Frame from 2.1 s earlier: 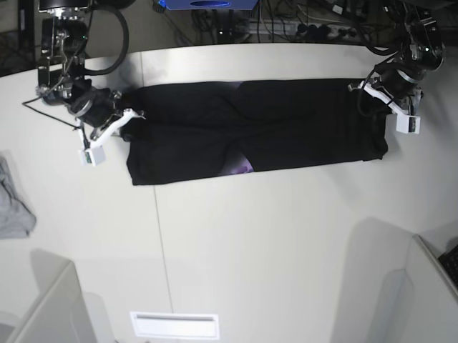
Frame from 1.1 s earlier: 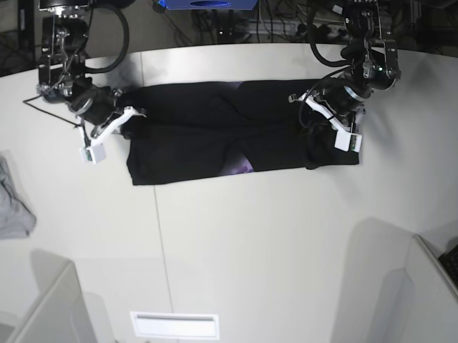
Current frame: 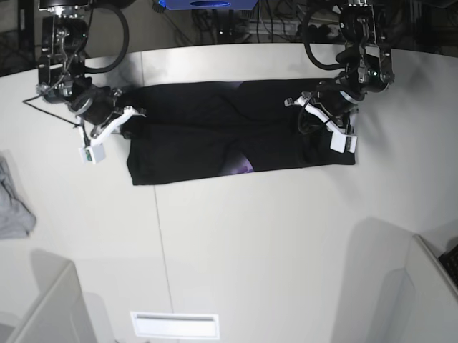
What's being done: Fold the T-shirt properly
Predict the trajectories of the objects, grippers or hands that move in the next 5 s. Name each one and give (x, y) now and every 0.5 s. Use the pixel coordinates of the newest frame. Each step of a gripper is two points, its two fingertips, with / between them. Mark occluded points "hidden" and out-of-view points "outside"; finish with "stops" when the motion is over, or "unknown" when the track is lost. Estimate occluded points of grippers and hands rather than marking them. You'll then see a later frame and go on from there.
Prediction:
robot's left gripper: (295, 134)/(292, 133) (293, 139)/(290, 139) (291, 141)/(288, 141) (291, 141)/(288, 141) (282, 141)/(255, 137) (307, 136)/(307, 136) (412, 108)/(412, 108) (393, 116)/(393, 116) (370, 125)/(370, 125) (353, 130)/(353, 130) (329, 143)/(329, 143)
robot's right gripper: (137, 143)/(137, 143) (137, 143)/(137, 143) (137, 144)/(137, 144) (137, 146)/(137, 146) (137, 146)/(137, 146) (112, 162)/(112, 162) (114, 160)/(100, 146) (151, 147)/(134, 137) (165, 145)/(150, 136) (148, 145)/(146, 144) (139, 161)/(137, 160)

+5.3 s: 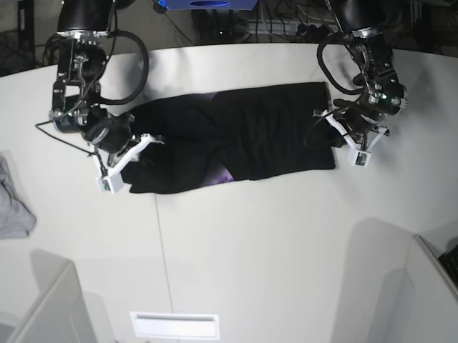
black T-shirt with orange and purple print: (230, 137) (246, 137) (261, 136) (273, 136) (276, 135) stops
robot's left gripper: (331, 142)/(331, 142) (346, 128)/(346, 128) (334, 132)/(334, 132) (341, 119)/(341, 119) (386, 90)/(386, 90) (399, 87)/(399, 87) (399, 87)/(399, 87) (399, 88)/(399, 88) (399, 88)/(399, 88) (382, 106)/(382, 106) (380, 121)/(348, 119)
robot's right gripper: (154, 168)/(151, 168) (207, 163)/(204, 163) (261, 160)/(258, 161) (274, 156)/(271, 156) (288, 156)/(285, 156) (282, 150)/(279, 151) (302, 146)/(281, 150) (324, 133)/(303, 141) (351, 113)/(332, 128) (232, 177)/(232, 177) (183, 167)/(183, 167)

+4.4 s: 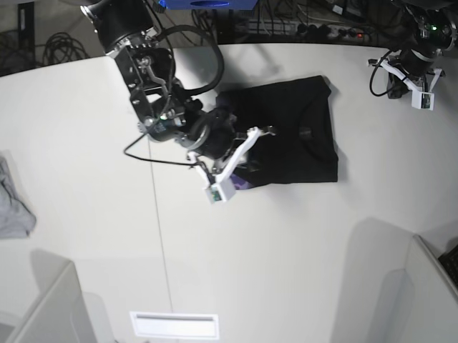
black T-shirt with orange and purple print: (278, 134) (278, 134) (278, 134) (278, 134) (278, 133) (280, 131) (279, 122) (267, 114) (252, 116) (241, 119) (236, 125)
robot's left gripper: (388, 99)/(388, 99) (383, 116)/(354, 114) (349, 125)/(319, 123) (323, 138)/(296, 138) (317, 133)/(309, 133) (318, 131)/(314, 131) (317, 132)/(313, 130) (300, 138)/(297, 133) (264, 155)/(262, 150) (250, 161)/(249, 155) (235, 155)/(235, 149)
robot's right gripper: (259, 172)/(259, 172) (184, 169)/(184, 169) (192, 160)/(192, 160) (179, 162)/(179, 162) (174, 159)/(174, 159) (174, 159)/(174, 159) (142, 151)/(142, 151) (107, 135)/(107, 135) (101, 118)/(101, 118) (101, 105)/(101, 105) (103, 105)/(103, 105)

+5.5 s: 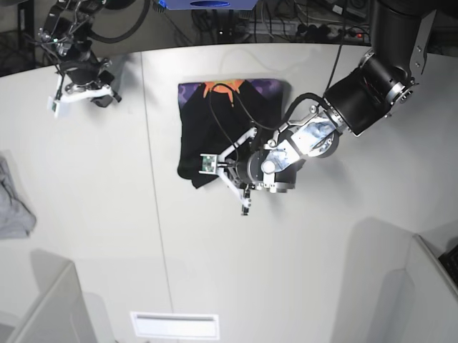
robot's left gripper: (228, 170)/(229, 164) (222, 166)/(223, 160) (221, 185)/(223, 154) (224, 226)/(221, 216) (266, 172)/(266, 171) (272, 84)/(272, 84) (286, 35)/(286, 35) outside outside (284, 2)/(284, 2) (280, 12)/(280, 12)
robot's right gripper: (102, 109)/(102, 109) (101, 109)/(101, 109) (102, 112)/(102, 112) (91, 116)/(91, 116) (81, 95)/(81, 95) (89, 62)/(89, 62) (130, 16)/(130, 16) outside outside outside outside

